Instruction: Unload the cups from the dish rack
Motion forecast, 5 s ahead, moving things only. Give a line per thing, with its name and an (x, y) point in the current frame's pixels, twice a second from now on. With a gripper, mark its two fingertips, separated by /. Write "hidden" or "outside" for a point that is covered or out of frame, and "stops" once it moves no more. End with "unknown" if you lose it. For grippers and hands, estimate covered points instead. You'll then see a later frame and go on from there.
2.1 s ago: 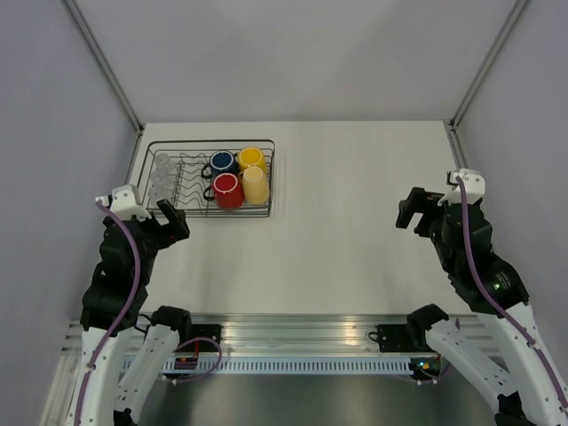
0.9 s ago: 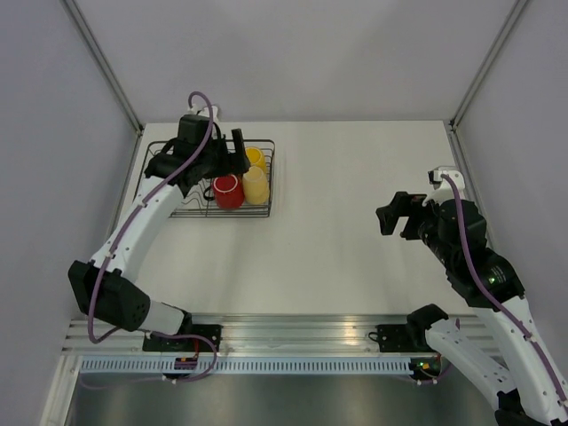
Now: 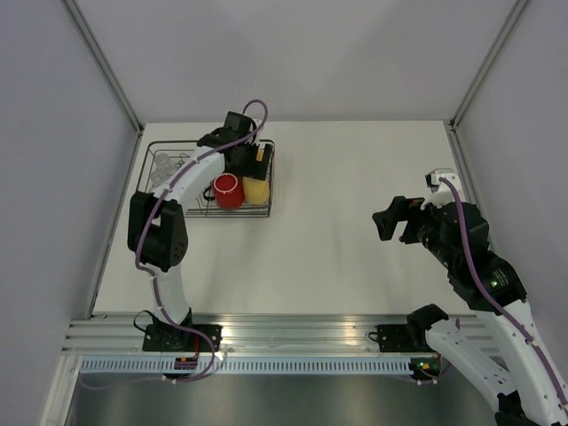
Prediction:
pale yellow mug: (256, 185) (256, 185) (256, 185) (256, 185) (255, 185) (254, 176) (260, 167) (294, 181) (311, 191) (322, 196) (325, 199)
robot's left gripper: (238, 172)/(264, 178) (242, 177)/(267, 183) (244, 180)/(269, 186) (246, 183)/(269, 188) (246, 185)/(269, 189) (243, 170)/(267, 174) (247, 155)/(274, 159) (283, 178)/(303, 181) (307, 188)/(315, 187) (320, 197)/(325, 196) (308, 195)/(317, 191)
robot's right gripper: (375, 214)/(407, 211) (374, 217)/(406, 213) (374, 217)/(406, 214) (373, 218)/(405, 215) (373, 218)/(405, 215) (373, 218)/(405, 215) (358, 216)/(386, 211) (327, 215)/(340, 205) (327, 213)/(329, 199) (315, 213)/(315, 209) (322, 211)/(322, 209)

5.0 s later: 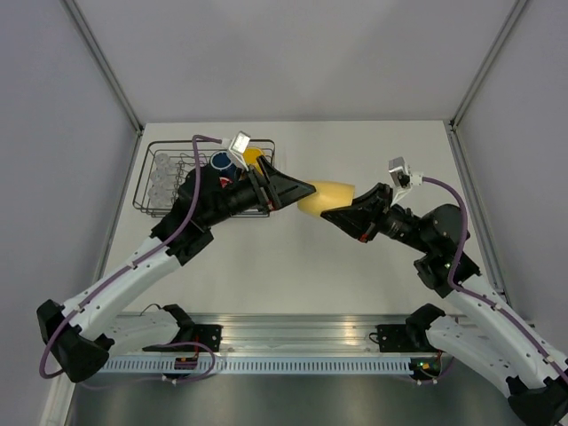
pale yellow mug: (326, 199) (335, 186) (321, 183) stops
robot's left gripper: (300, 190)/(313, 186) (227, 188)/(258, 187) (195, 210)/(229, 214) (184, 221)/(218, 225) (185, 221)/(219, 224) (191, 219)/(225, 221) (196, 204)/(228, 193) (201, 189)/(226, 170) (207, 195)/(231, 178) (212, 204)/(235, 189) (212, 203)/(233, 188)
robot's right gripper: (323, 210)/(324, 208) (327, 195)/(329, 193) (319, 197)/(320, 196) (313, 198)/(314, 196) (312, 194)/(314, 190) (311, 184)/(325, 164) (318, 193)/(343, 176) (321, 222)/(341, 205) (322, 229)/(340, 212) (321, 235)/(338, 216) (320, 240)/(336, 221)

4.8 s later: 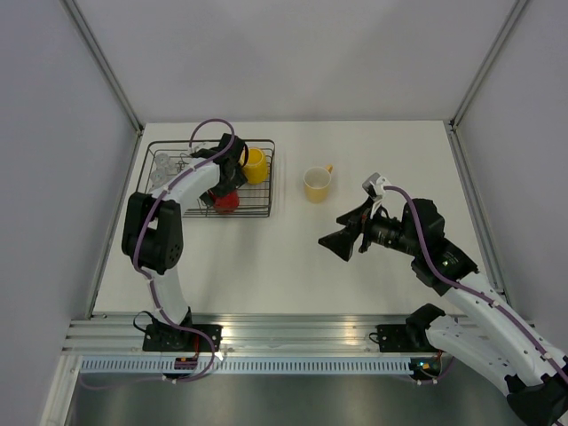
red mug: (223, 195) (224, 195) (223, 185) (237, 163) (278, 186) (297, 208) (308, 212) (310, 221) (322, 218) (343, 196) (356, 188)
robot's left gripper: (211, 203)/(234, 188) (213, 202)/(234, 187) (210, 192)/(233, 176) (223, 168)/(248, 154) (273, 186)/(285, 188) (300, 206)/(300, 212) (311, 213)/(310, 217) (310, 213)/(310, 217) (273, 199)/(289, 189) (227, 204)/(253, 200) (192, 226)/(222, 231)
robot's right gripper: (320, 239)/(336, 220) (319, 241)/(335, 222) (319, 241)/(335, 222) (317, 231)/(332, 213) (317, 227)/(321, 204) (311, 237)/(311, 214) (303, 239)/(302, 228) (306, 238)/(306, 236) (315, 234)/(316, 233) (334, 210)/(335, 208) (352, 198)/(353, 197)

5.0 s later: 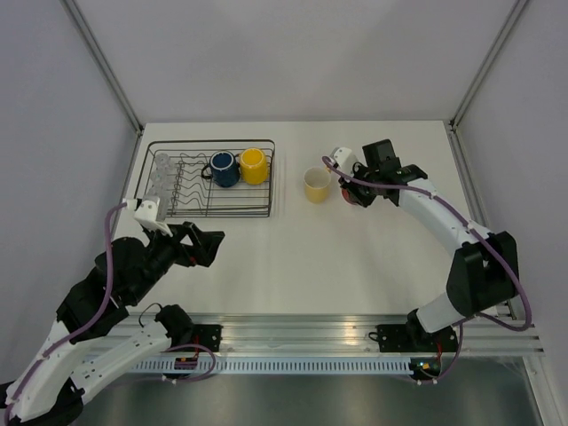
robot's left gripper: (192, 226)/(222, 231) (183, 235)/(214, 239) (181, 236)/(212, 239) (179, 235)/(210, 238) (185, 231)/(218, 229) (206, 200)/(239, 192) (204, 174)/(231, 154) (207, 160)/(229, 140) (206, 168)/(227, 150) (211, 174)/(231, 157) (213, 178)/(232, 161)
robot's right gripper: (352, 198)/(353, 197) (355, 201)/(355, 200) (352, 196)/(352, 195) (350, 194)/(354, 189) (349, 179)/(371, 159) (347, 173)/(372, 169) (350, 193)/(372, 186) (350, 205)/(373, 199) stops

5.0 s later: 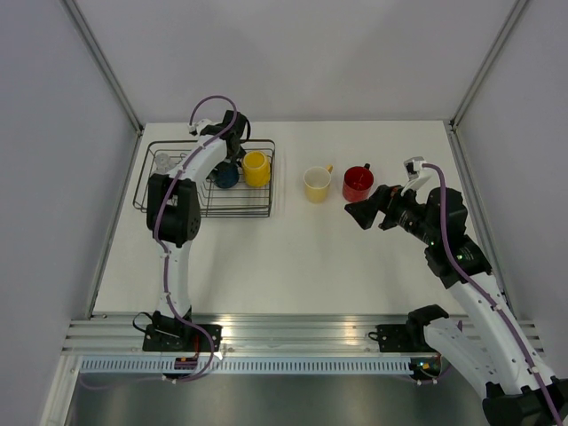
dark blue mug: (224, 171) (224, 171) (224, 157) (246, 151) (278, 175) (302, 204) (306, 212) (318, 212) (326, 205) (324, 216) (315, 223)
robot's left gripper: (213, 178)/(232, 162) (213, 178)/(231, 162) (210, 163)/(229, 144) (227, 152)/(247, 134) (277, 172)/(284, 164) (307, 206)/(310, 207) (307, 207)/(308, 208) (301, 206)/(302, 206) (246, 211)/(267, 203) (213, 223)/(243, 222) (185, 233)/(217, 236)
robot's right gripper: (347, 205)/(370, 200) (347, 205)/(369, 200) (347, 205)/(369, 200) (328, 213)/(343, 204) (308, 226)/(314, 206) (306, 222)/(307, 208) (307, 223)/(307, 223) (320, 229)/(320, 229) (320, 215)/(320, 215) (317, 223)/(317, 223) (307, 232)/(307, 232)

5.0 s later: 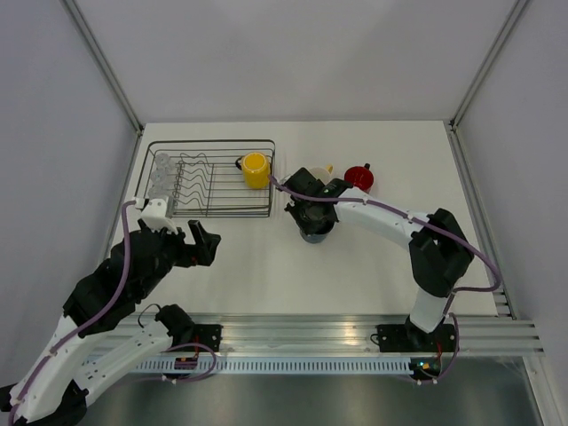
bright yellow mug with black handle: (256, 170) (256, 170) (256, 170) (256, 170) (256, 170) (256, 170) (256, 170) (254, 171) (252, 173) (251, 170) (255, 156)
robot's left gripper: (186, 233)/(219, 235) (178, 236)/(210, 238) (182, 234)/(215, 236) (199, 220)/(233, 217) (223, 185)/(254, 173) (233, 158)/(259, 142) (240, 165)/(264, 152) (240, 173)/(263, 161) (238, 176)/(259, 164) (233, 179)/(255, 168) (244, 155)/(269, 142)
robot's right gripper: (307, 231)/(307, 231) (305, 231)/(305, 231) (301, 231)/(307, 227) (300, 212)/(317, 201) (316, 220)/(342, 203) (335, 221)/(363, 203) (332, 227)/(359, 210) (330, 233)/(356, 215) (328, 235)/(353, 216) (328, 235)/(353, 215) (326, 226)/(352, 211)

